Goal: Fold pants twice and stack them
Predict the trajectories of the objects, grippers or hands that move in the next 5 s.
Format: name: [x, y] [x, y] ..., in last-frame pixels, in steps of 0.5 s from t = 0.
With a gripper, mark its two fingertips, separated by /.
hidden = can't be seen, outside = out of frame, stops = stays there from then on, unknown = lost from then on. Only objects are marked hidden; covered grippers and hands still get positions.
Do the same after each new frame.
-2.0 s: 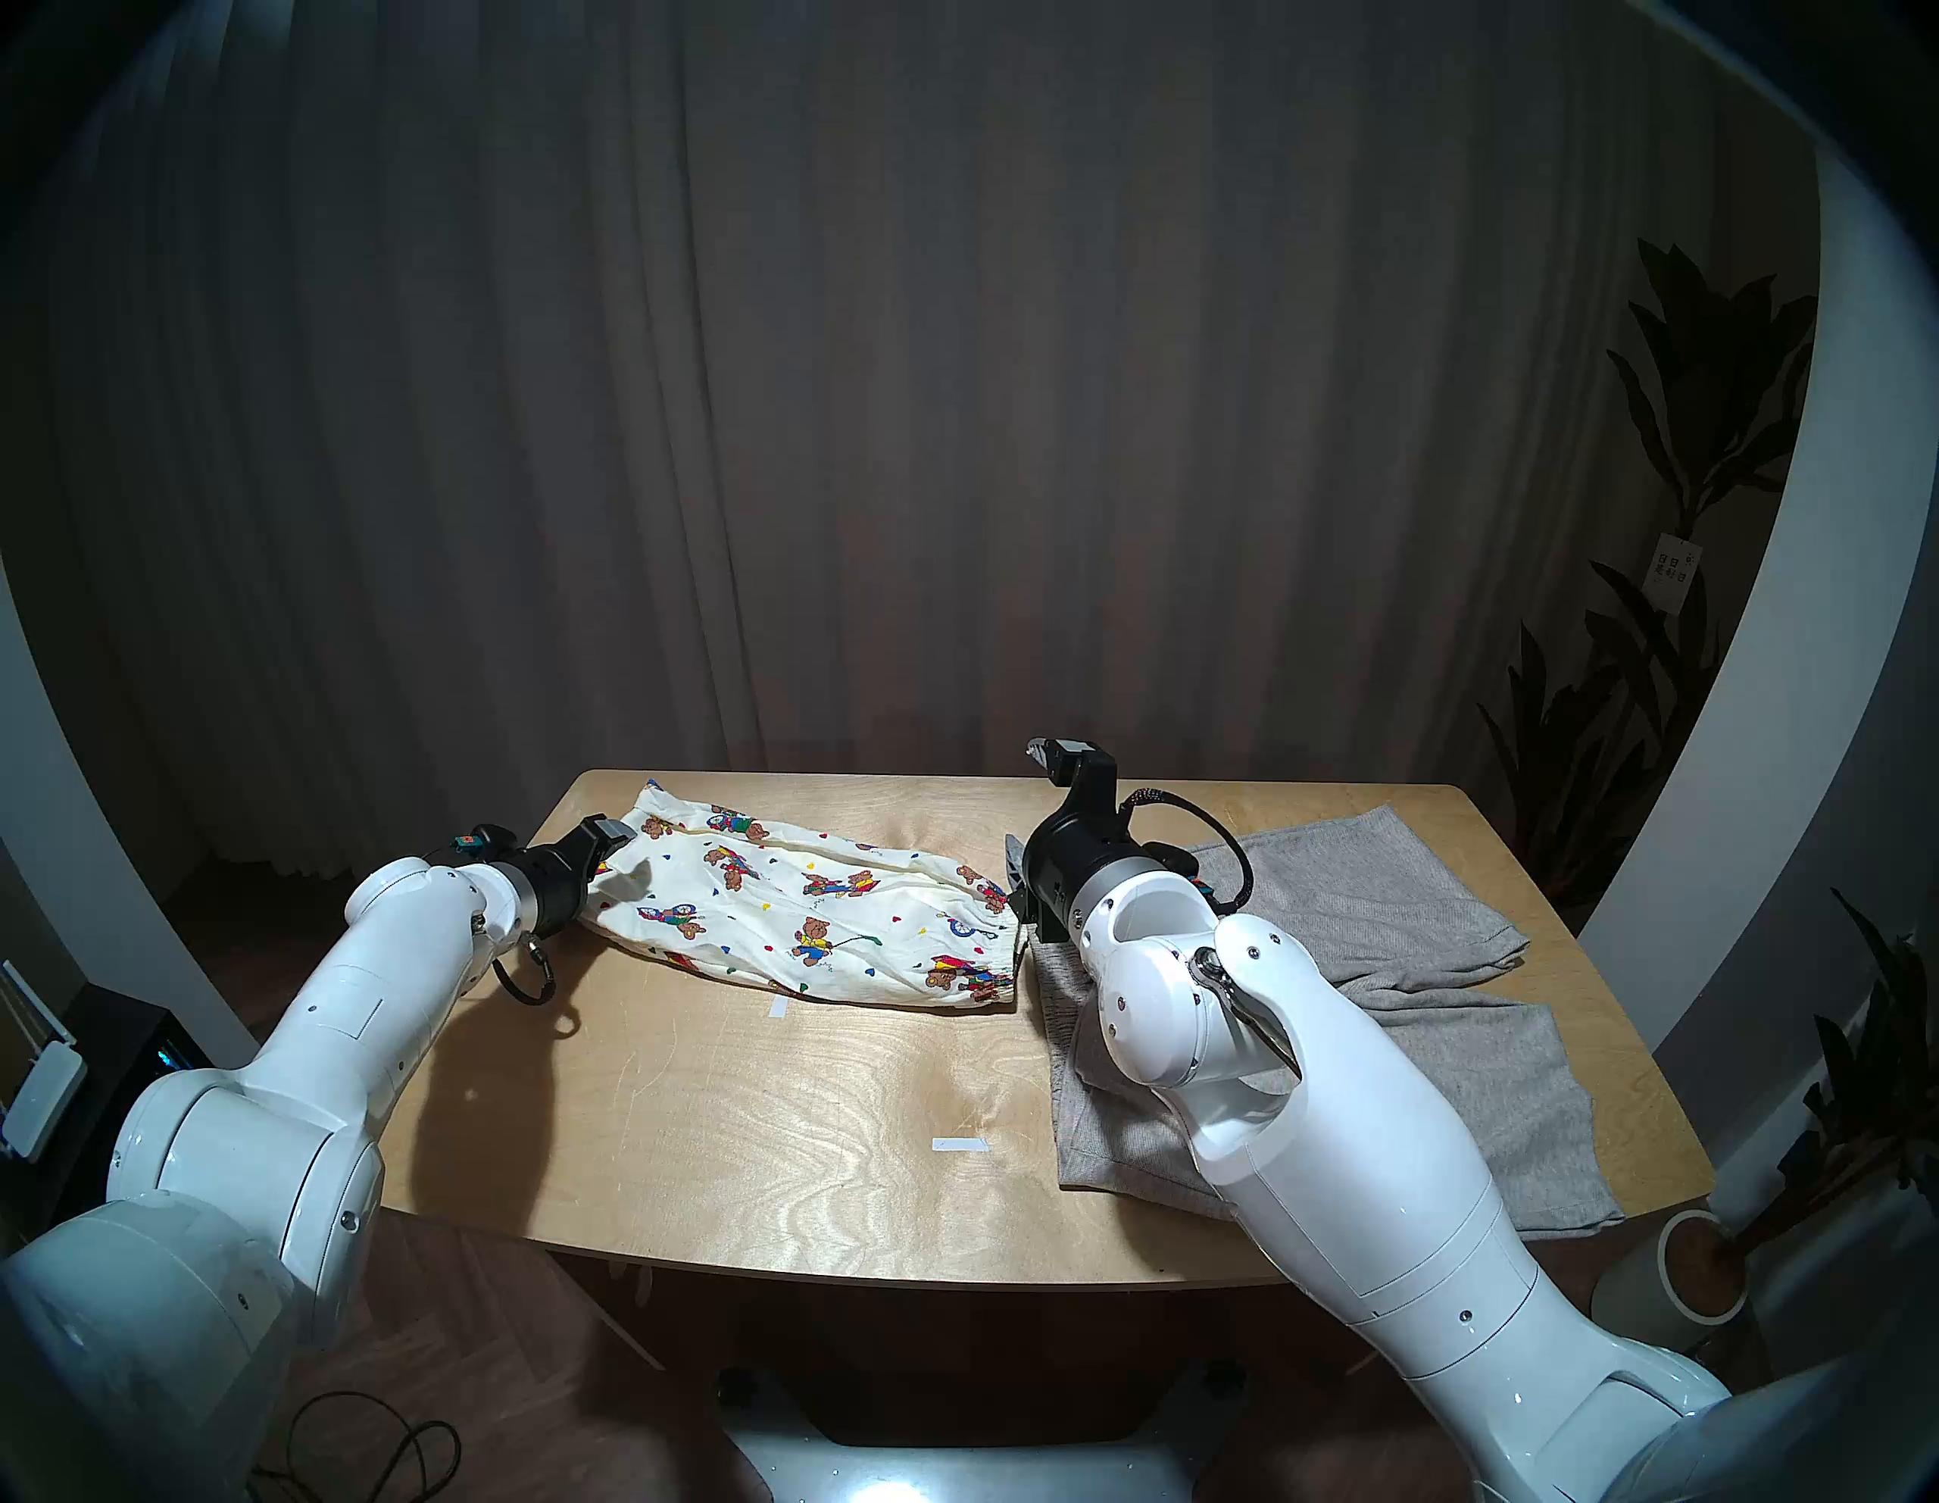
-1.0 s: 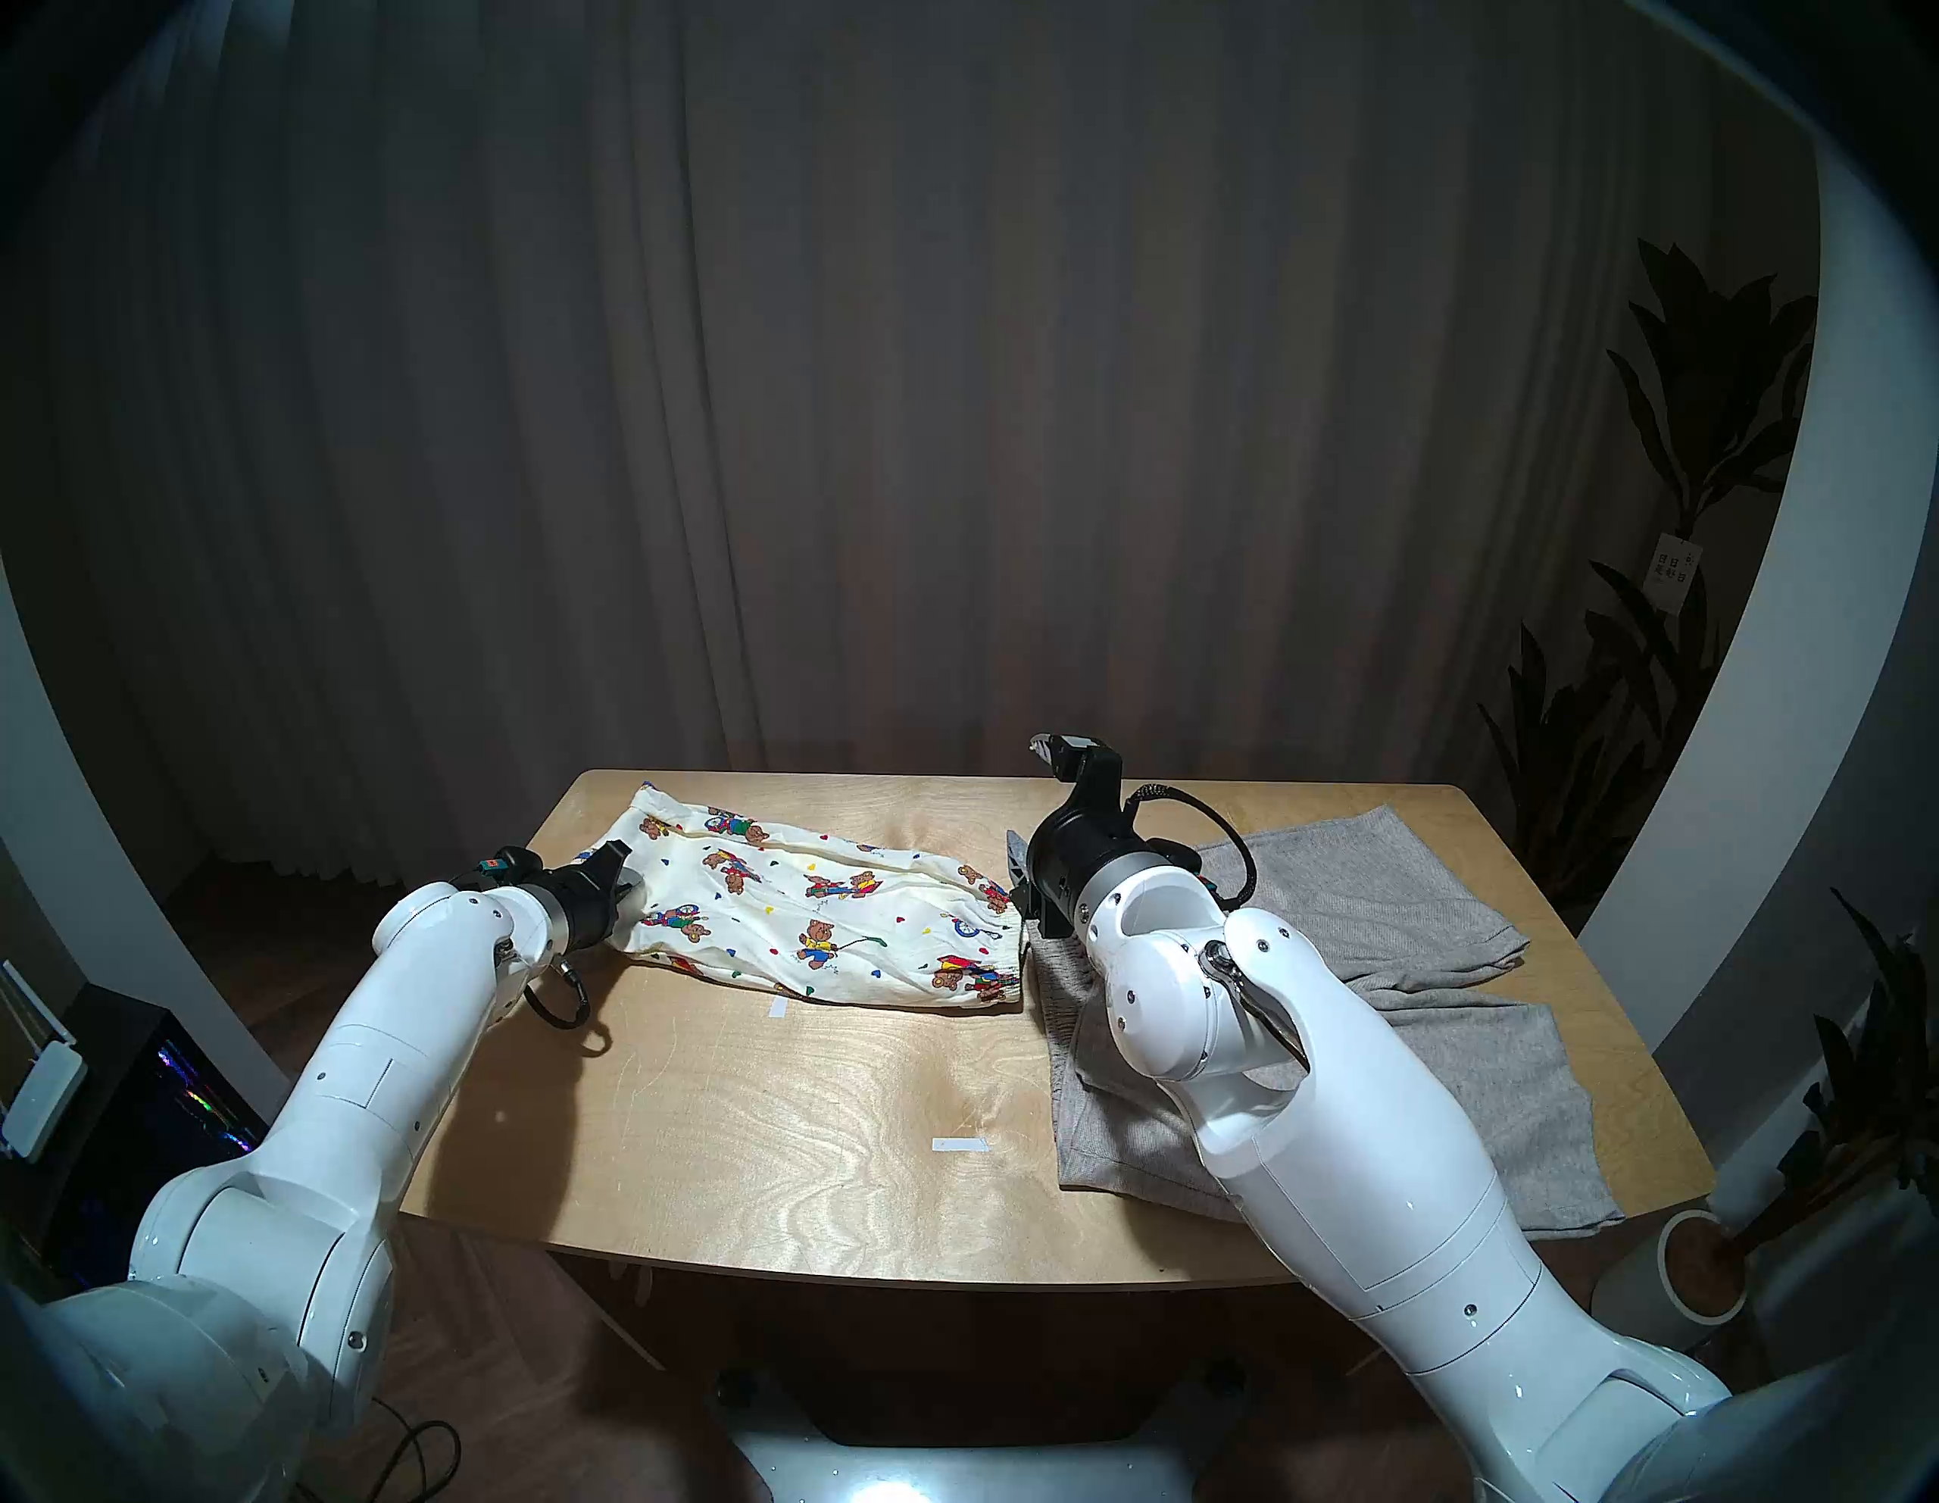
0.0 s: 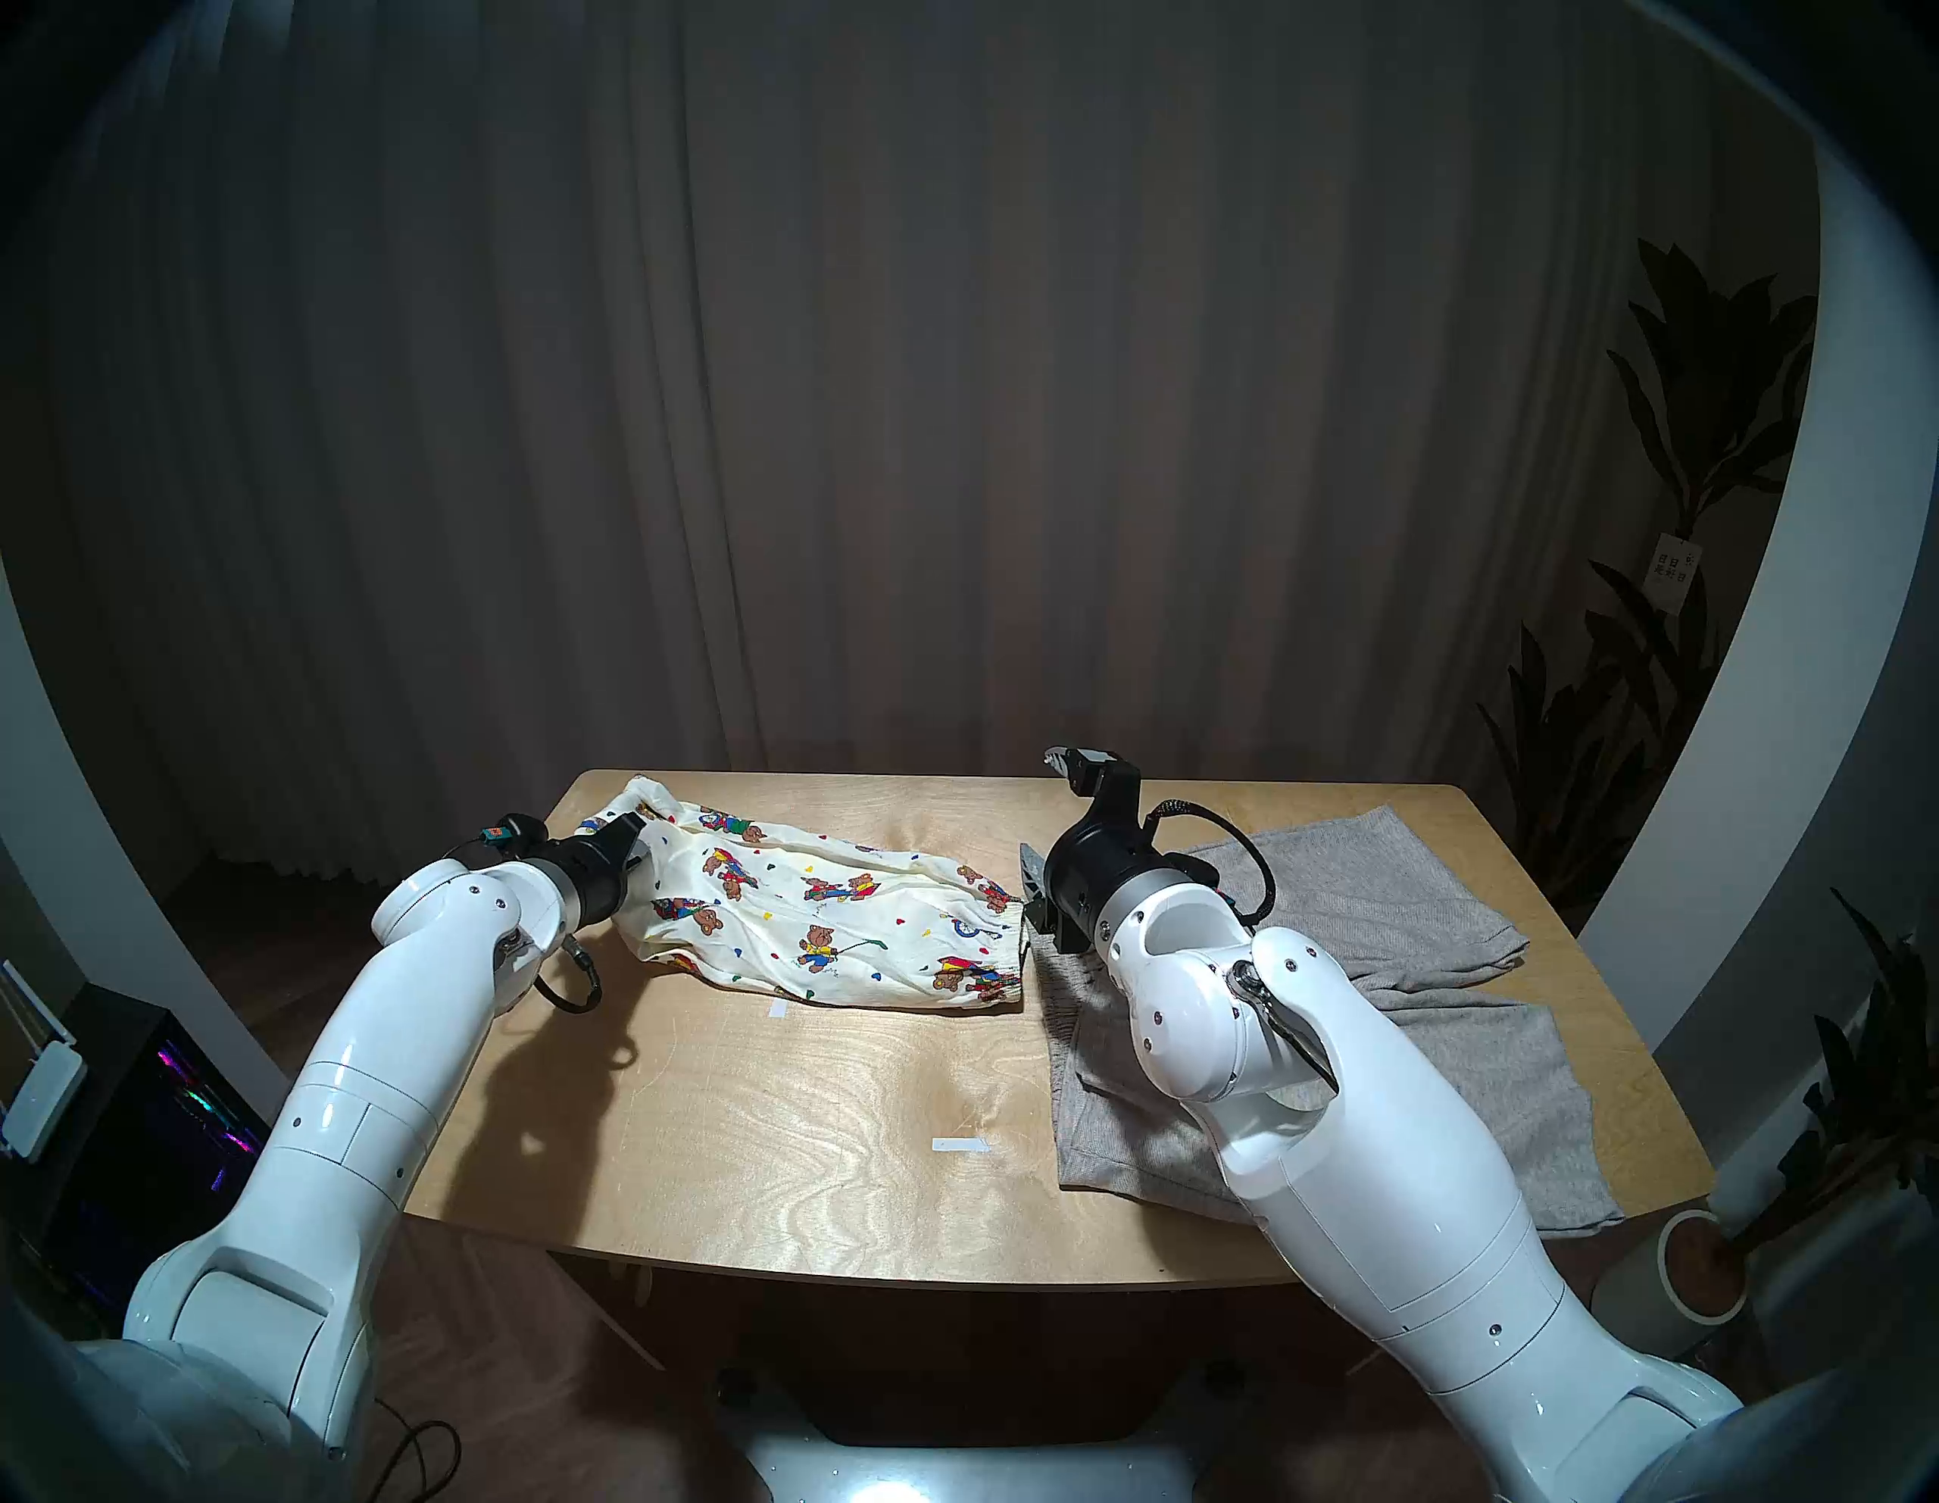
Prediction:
cream cartoon-print shorts: [803, 906] [815, 906] [839, 903] [854, 901] [869, 898] [886, 900] [900, 908] [903, 918] stops
robot's left gripper: [646, 850]/[648, 846] [682, 835]/[686, 832] [735, 809]/[738, 806] [790, 800]/[793, 798] [848, 815]/[851, 813] [912, 826]/[915, 825] [925, 883]/[939, 880] [940, 882]/[961, 875] [967, 902]/[982, 896] [960, 933]/[1012, 912] [996, 971]/[1048, 945]
robot's right gripper: [1023, 841]/[1047, 754] [1031, 842]/[1057, 755] [1038, 834]/[1066, 748] [1046, 830]/[1076, 744] [1051, 827]/[1081, 741] [1058, 825]/[1089, 740] [1056, 827]/[1086, 742] [1062, 827]/[1093, 743] [1071, 826]/[1102, 742] [1078, 825]/[1109, 741] [1089, 831]/[1119, 747]

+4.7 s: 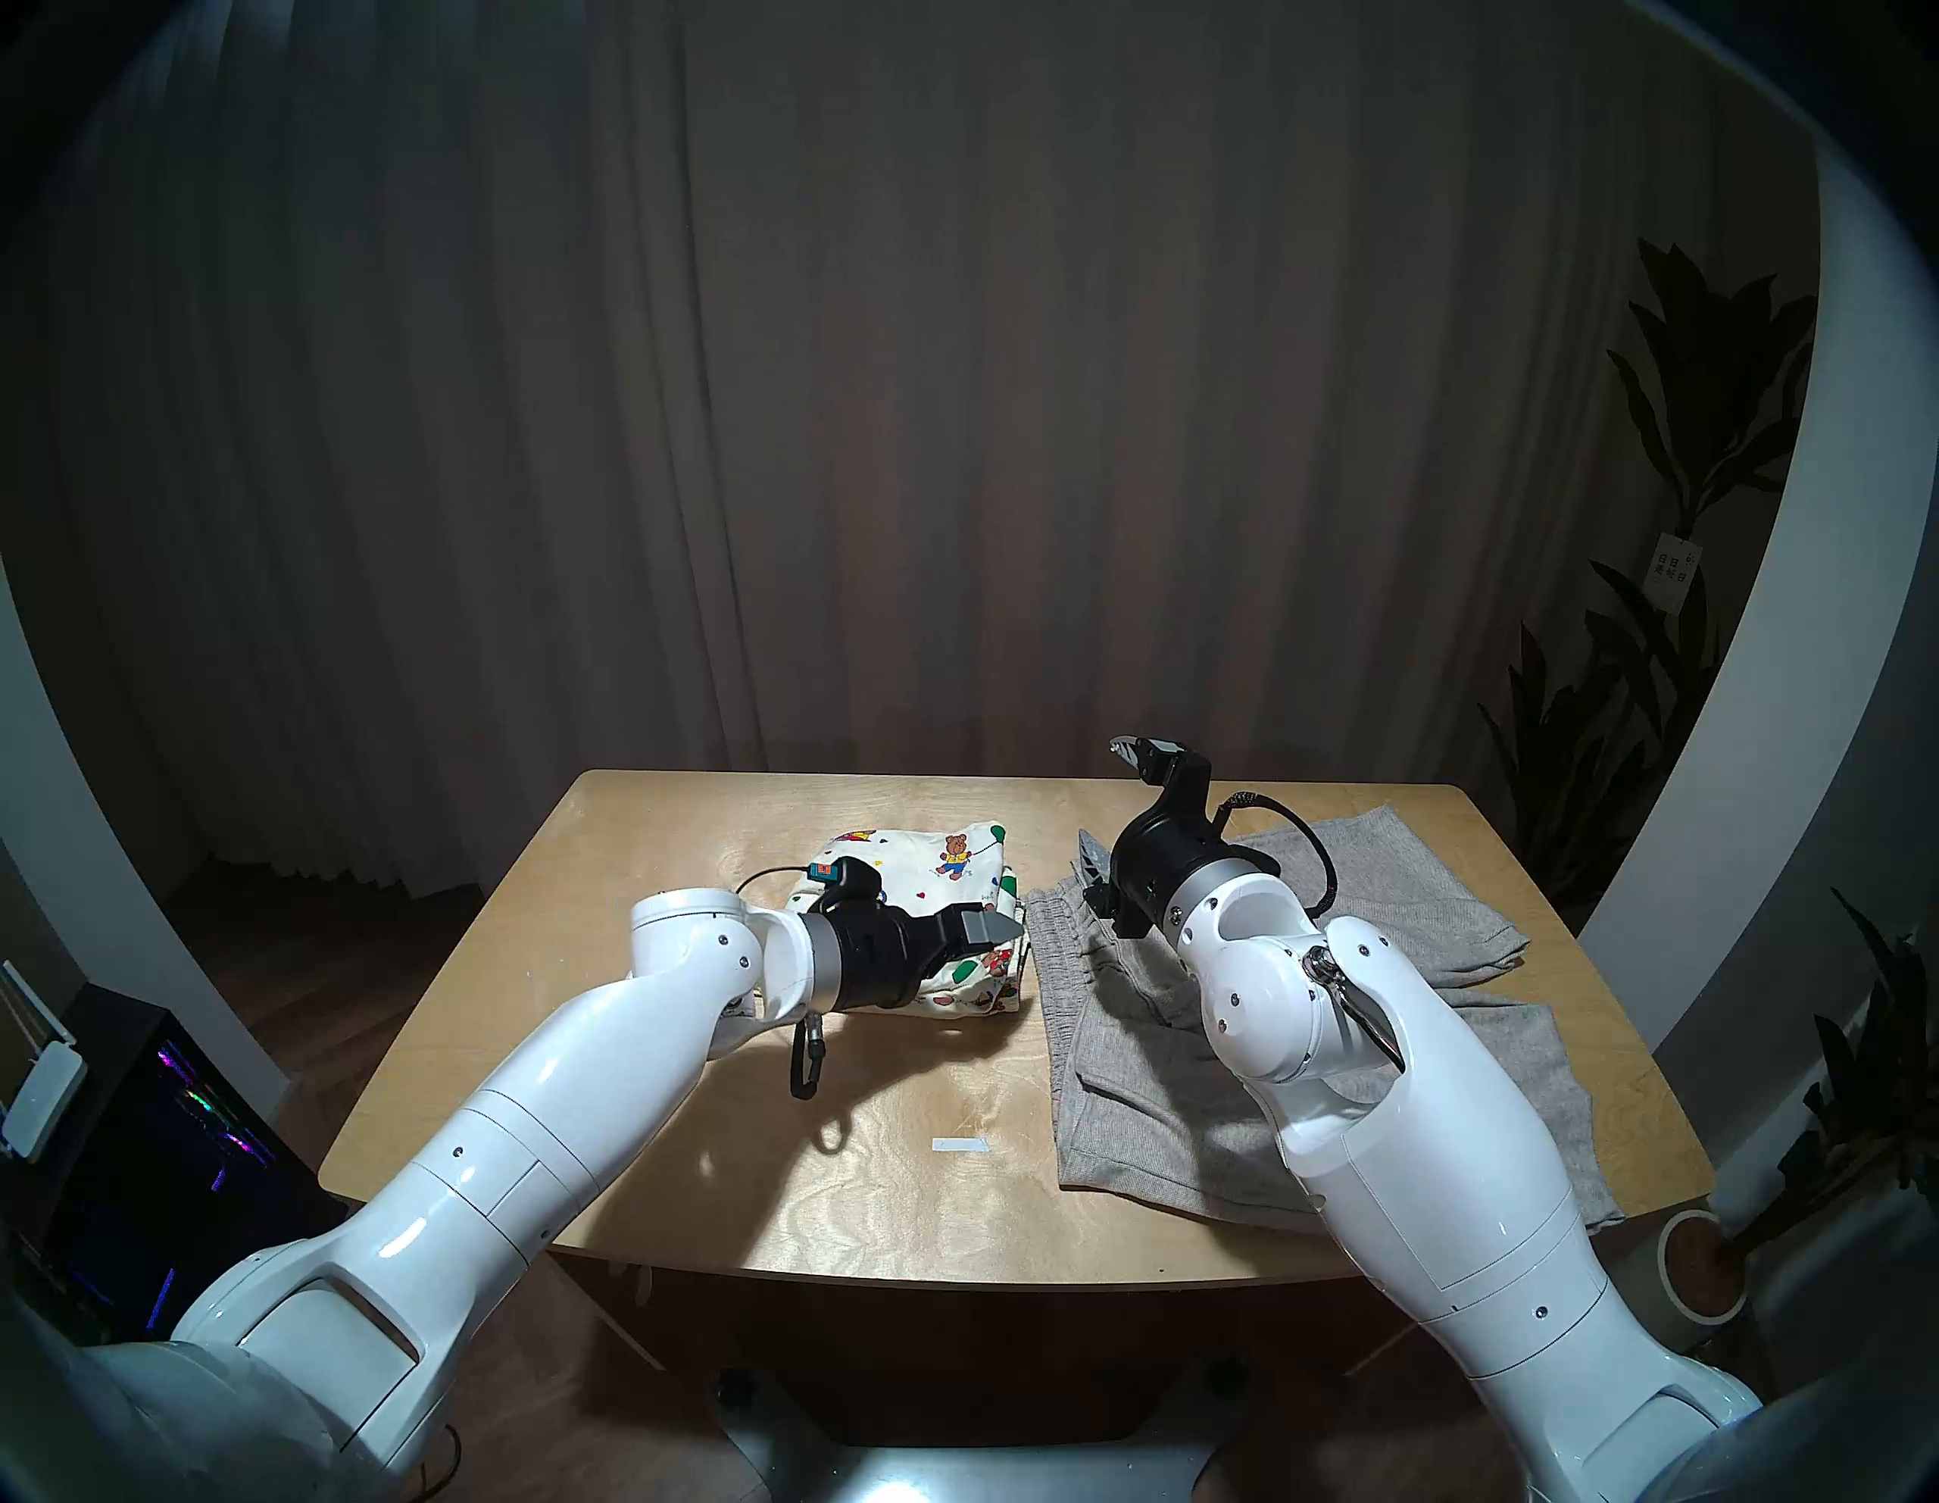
robot's left gripper: [970, 962]/[1022, 937] [998, 938]/[1049, 911] [954, 879]/[995, 844] [960, 883]/[1009, 843] [977, 929]/[1039, 885] [997, 969]/[1063, 923] [1015, 994]/[1063, 934] [1003, 1050]/[1044, 975] [1028, 1089]/[1066, 1009] [1046, 1133]/[1084, 1051] [1062, 1160]/[1101, 1076]
robot's right gripper: [1082, 826]/[1112, 742] [1089, 838]/[1119, 754] [1115, 841]/[1147, 755] [1198, 824]/[1236, 732] [1283, 862]/[1321, 766] [1326, 918]/[1369, 817] [1418, 968]/[1462, 866] [1446, 1030]/[1492, 932] [1474, 1053]/[1517, 959] [1505, 1074]/[1552, 982] [1530, 1083]/[1577, 992]

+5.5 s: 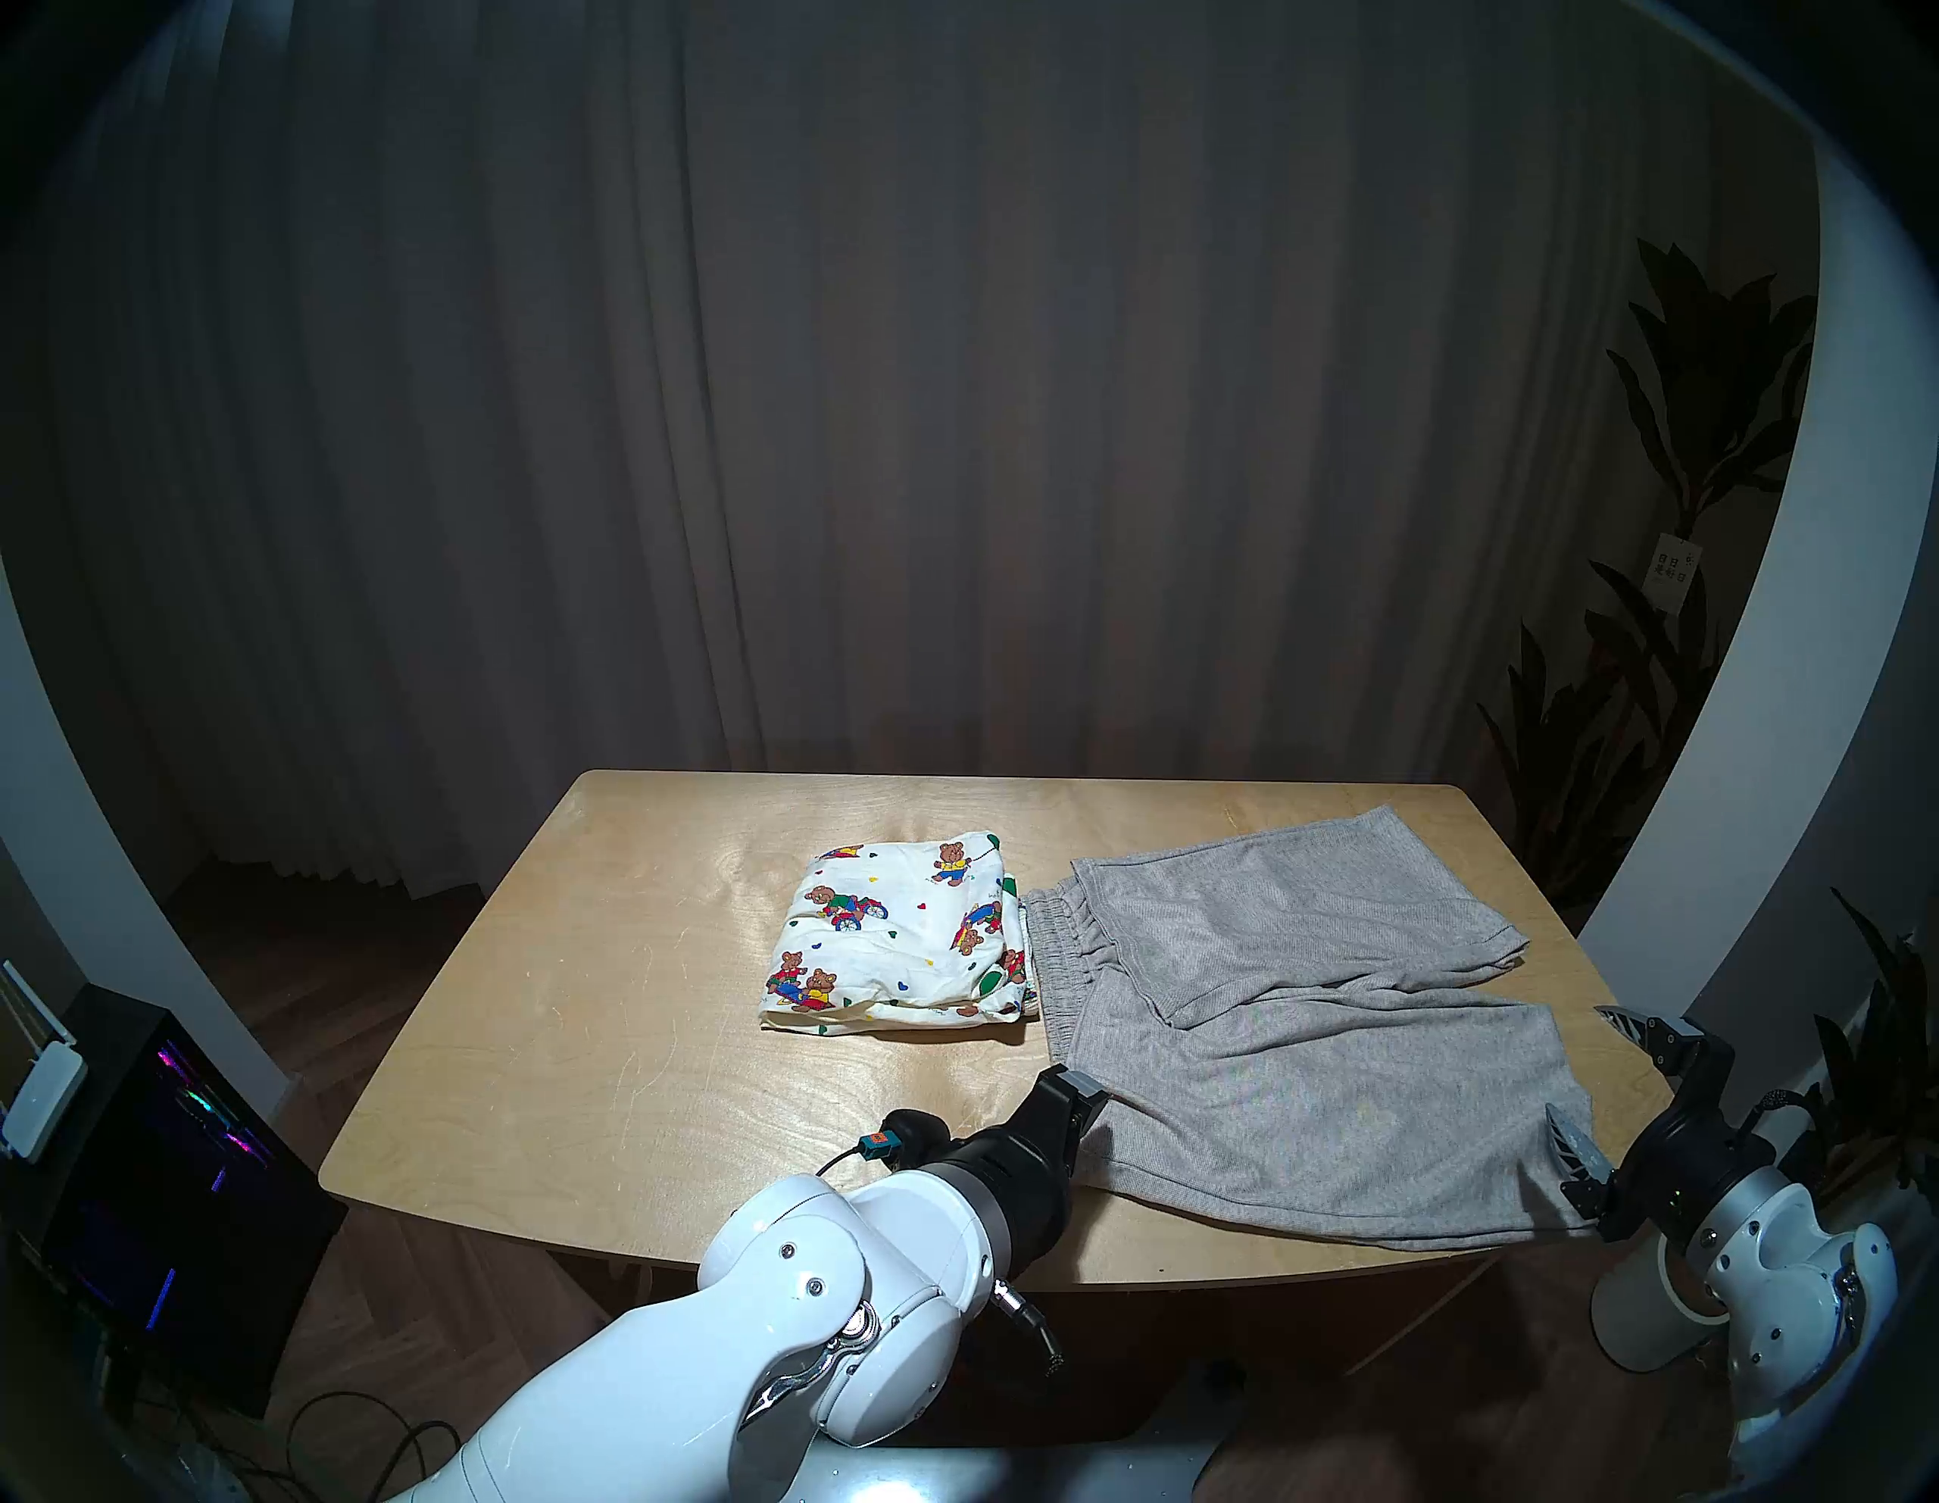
robot's left gripper: [1066, 1185]/[1107, 1098] [1079, 1194]/[1119, 1107] [1087, 1174]/[1125, 1089] [1084, 1162]/[1125, 1081] [1092, 1149]/[1135, 1070] [1104, 1150]/[1149, 1072] [1111, 1148]/[1157, 1071] [1113, 1146]/[1160, 1069] [1122, 1148]/[1169, 1071] [1131, 1154]/[1179, 1078] [1141, 1159]/[1190, 1084]
robot's right gripper: [1551, 1104]/[1598, 1012] [1560, 1128]/[1606, 1036] [1563, 1155]/[1609, 1065] [1592, 1199]/[1637, 1112] [1622, 1195]/[1662, 1113] [1639, 1171]/[1673, 1091] [1622, 1168]/[1648, 1091] [1623, 1183]/[1648, 1104] [1615, 1201]/[1637, 1123] [1592, 1196]/[1609, 1118] [1561, 1214]/[1574, 1134]

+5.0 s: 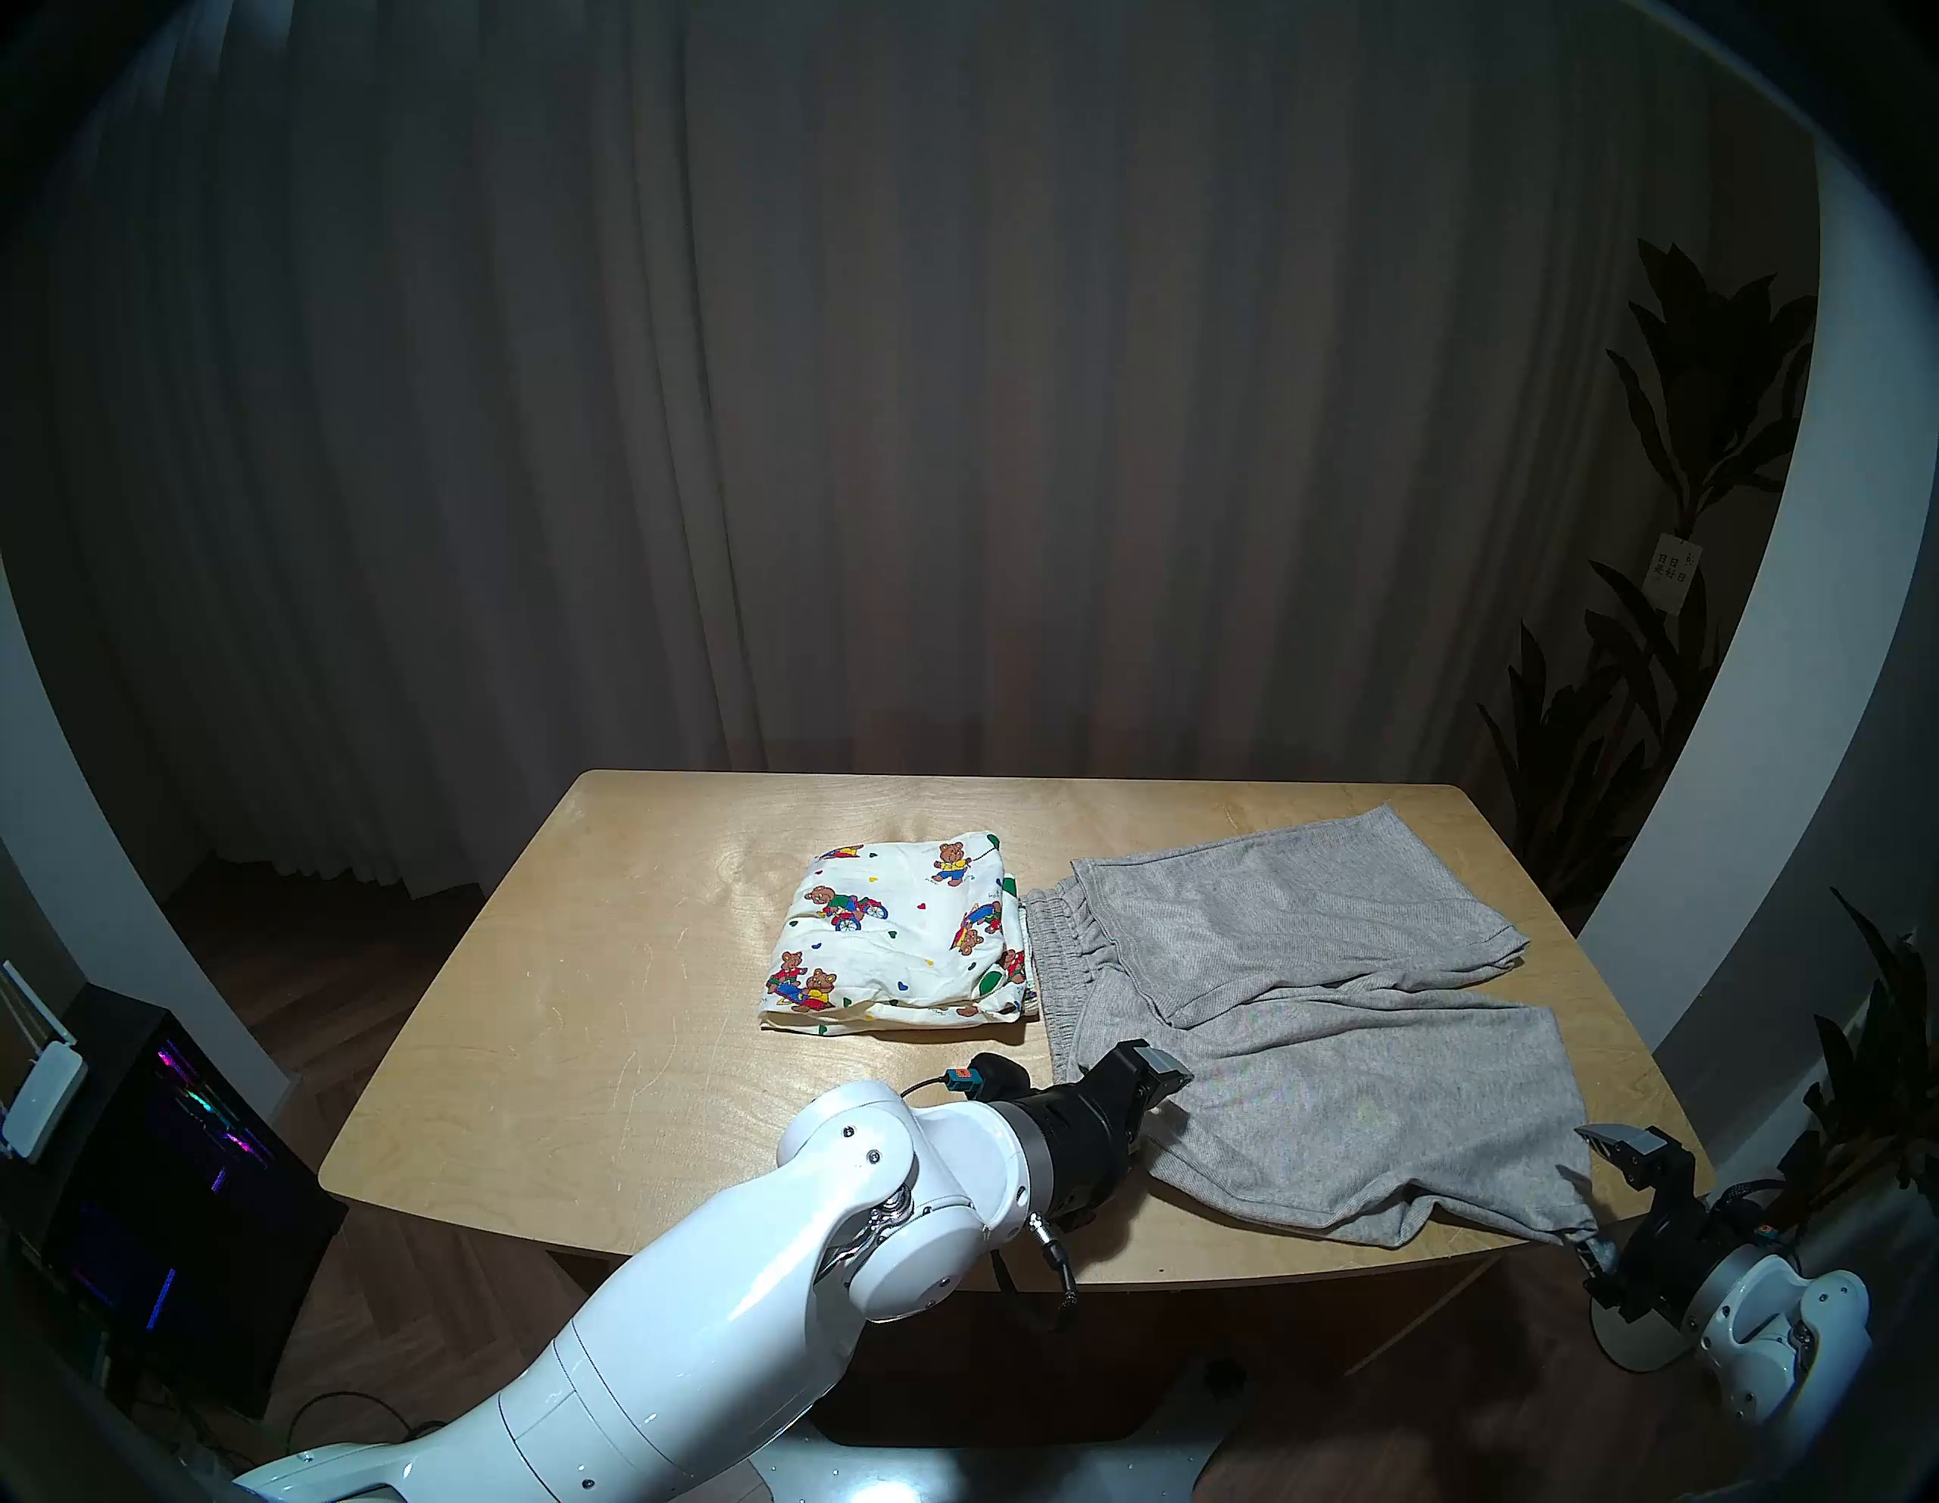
grey drawstring shorts: [1315, 1030] [1315, 1030] [1315, 1030] [1315, 1030] [1315, 1030] [1315, 1030] [1315, 1030] [1315, 1028] [1315, 1025] [1312, 1012] [1304, 991]
robot's left gripper: [1141, 1159]/[1190, 1084] [1129, 1158]/[1178, 1084] [1125, 1156]/[1175, 1082] [1117, 1146]/[1166, 1073] [1116, 1145]/[1164, 1070] [1112, 1147]/[1160, 1075] [1116, 1146]/[1166, 1077] [1125, 1148]/[1180, 1082] [1146, 1129]/[1173, 1097] [1150, 1108]/[1152, 1106] [1127, 1059]/[1128, 1057]
robot's right gripper: [1561, 1214]/[1574, 1134] [1564, 1227]/[1576, 1147] [1547, 1281]/[1561, 1198] [1560, 1245]/[1576, 1161] [1556, 1237]/[1571, 1150] [1556, 1216]/[1571, 1129] [1543, 1211]/[1557, 1127] [1542, 1199]/[1556, 1118] [1555, 1163]/[1556, 1158] [1559, 1138]/[1559, 1135] [1544, 1083]/[1544, 1080]

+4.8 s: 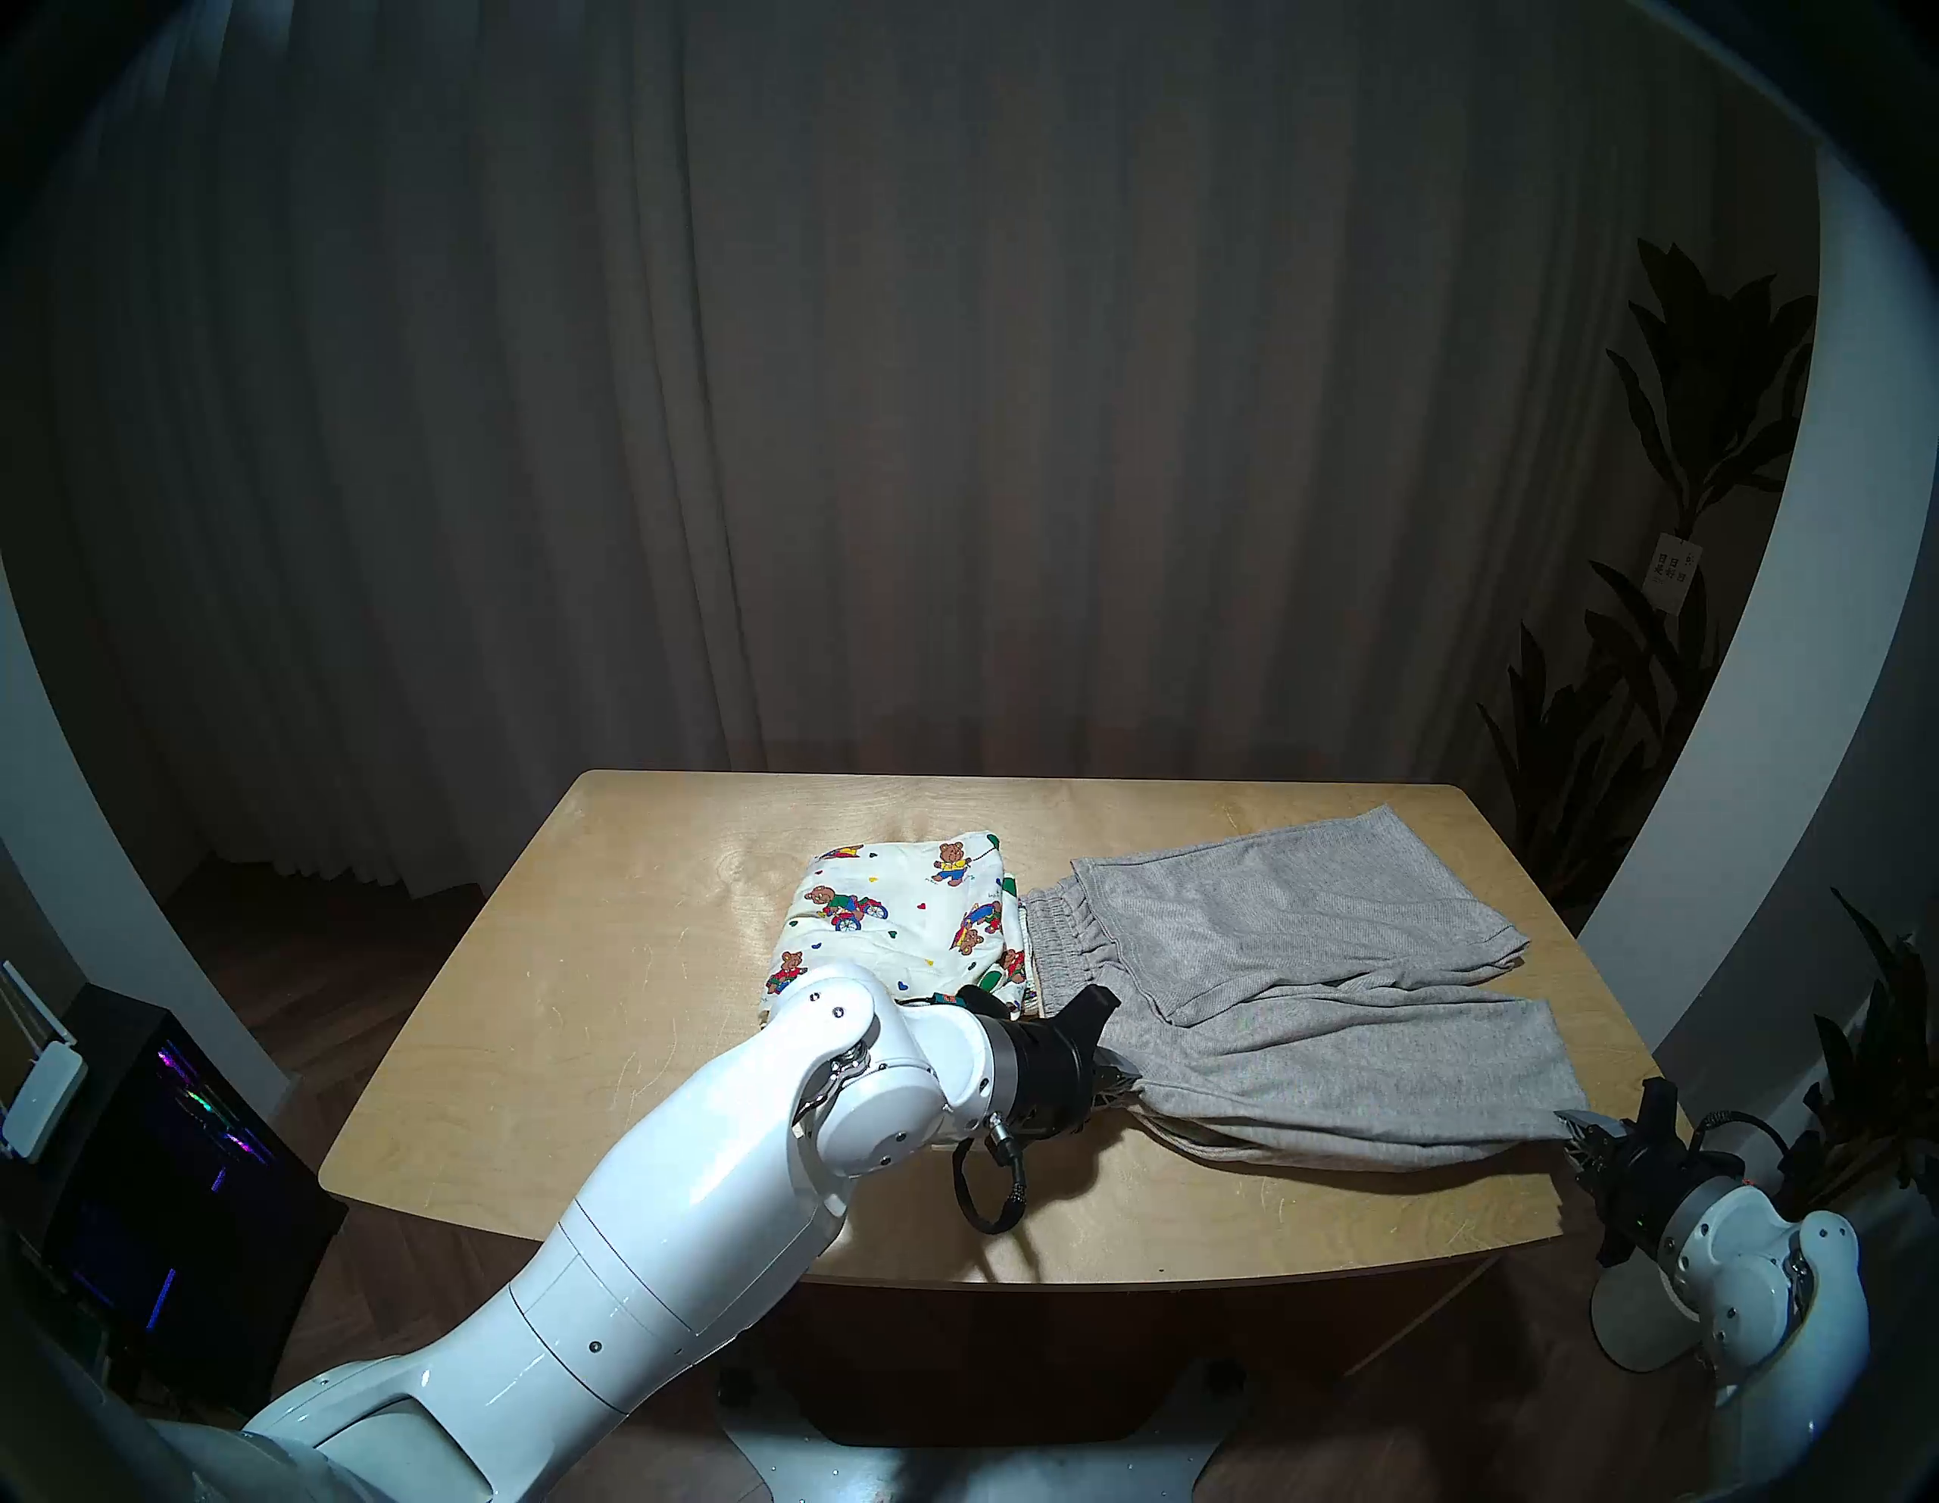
grey drawstring shorts: [1309, 1000] [1297, 979] [1289, 964] [1285, 948] [1278, 935] [1271, 924] [1265, 915] [1258, 907] [1250, 898] stops
robot's left gripper: [1135, 1080]/[1137, 1078] [1119, 1030]/[1121, 1028] [1120, 970]/[1122, 968] [1112, 930]/[1114, 928] [1105, 907]/[1107, 904] [1087, 896]/[1089, 894] [1081, 884]/[1082, 883] [1074, 863]/[1076, 861] [1068, 849]/[1070, 848] stops
robot's right gripper: [1555, 1113]/[1556, 1110] [1519, 1036]/[1519, 1033] [1494, 986]/[1494, 983] [1478, 947]/[1478, 945] [1462, 892]/[1463, 889] [1438, 860]/[1438, 858] [1420, 841]/[1420, 838] [1411, 817]/[1411, 814] [1392, 798]/[1393, 795] [1381, 798]/[1381, 795] [1370, 801]/[1370, 799]

